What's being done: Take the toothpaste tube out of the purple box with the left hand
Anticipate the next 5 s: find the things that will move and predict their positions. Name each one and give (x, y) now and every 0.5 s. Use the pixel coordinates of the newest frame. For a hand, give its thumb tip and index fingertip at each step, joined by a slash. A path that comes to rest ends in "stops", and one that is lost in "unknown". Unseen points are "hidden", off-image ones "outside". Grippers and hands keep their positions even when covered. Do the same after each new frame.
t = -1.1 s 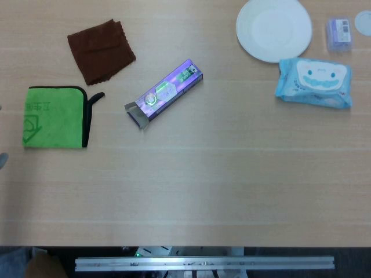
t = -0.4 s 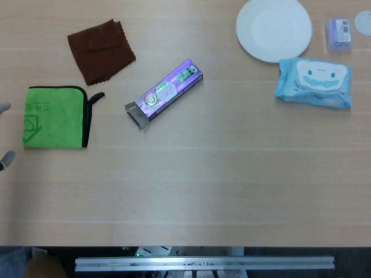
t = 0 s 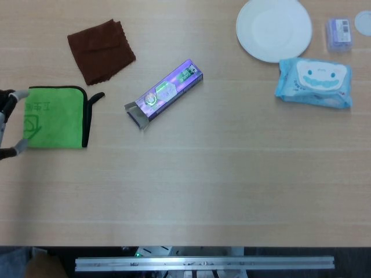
purple toothpaste box: (166, 93) (166, 93) (166, 93) (166, 93) (166, 93) (166, 93) (163, 90) (163, 90) (162, 92) (159, 99) (150, 116)
left robot hand: (26, 141)/(27, 93) (74, 121)/(82, 73) (121, 112)/(117, 56) (149, 123)/(148, 70) (159, 118)/(155, 69) (160, 117)/(156, 73) (131, 115)/(137, 75) (145, 115)/(154, 75) (150, 114)/(160, 75) (146, 119)/(156, 81) (136, 134)/(150, 94)

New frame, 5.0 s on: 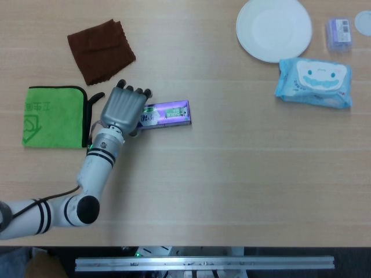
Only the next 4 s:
purple toothpaste box: (150, 116) (150, 116) (154, 111) (162, 101) (165, 90) (162, 96) (153, 120) (154, 127) (156, 135)
left robot hand: (136, 134)/(150, 94) (155, 132)/(170, 92) (168, 125)/(179, 88) (179, 113)/(184, 78) (184, 95)/(183, 59) (178, 105)/(182, 71) (167, 134)/(179, 97) (157, 136)/(172, 82) (98, 107)/(95, 46)

